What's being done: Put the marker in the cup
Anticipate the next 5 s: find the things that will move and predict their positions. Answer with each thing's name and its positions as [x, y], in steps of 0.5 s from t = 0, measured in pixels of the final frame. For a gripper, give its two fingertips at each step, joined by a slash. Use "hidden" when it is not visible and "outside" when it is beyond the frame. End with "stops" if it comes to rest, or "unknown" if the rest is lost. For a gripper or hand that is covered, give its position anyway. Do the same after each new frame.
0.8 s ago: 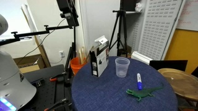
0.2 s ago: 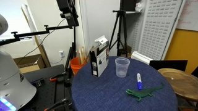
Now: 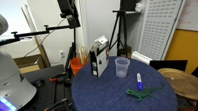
gripper: [76, 28]/[79, 27] [94, 45]/[96, 38] [112, 60]/[113, 48] [127, 63]/[129, 51] [136, 65]/[139, 53] [140, 70]/[146, 58] [139, 72]/[149, 63] [127, 75]/[139, 70] [129, 79]/[141, 75] [129, 84]/[141, 80] [134, 85]/[141, 82]

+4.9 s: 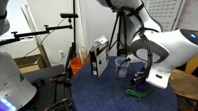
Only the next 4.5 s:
blue-capped marker: [139, 82] [139, 79] [139, 72] [140, 66] [141, 69] [146, 71] [149, 64] [143, 55] [137, 54] [132, 60]
gripper: [133, 85]/[141, 82] [137, 83]/[141, 82] [139, 73]/[141, 72] [139, 68]/[142, 65] [142, 69]/[143, 66] [147, 75]/[149, 72] [152, 65]/[153, 62] [144, 55]/[145, 52] [138, 55]/[138, 52] [133, 58]/[134, 55]

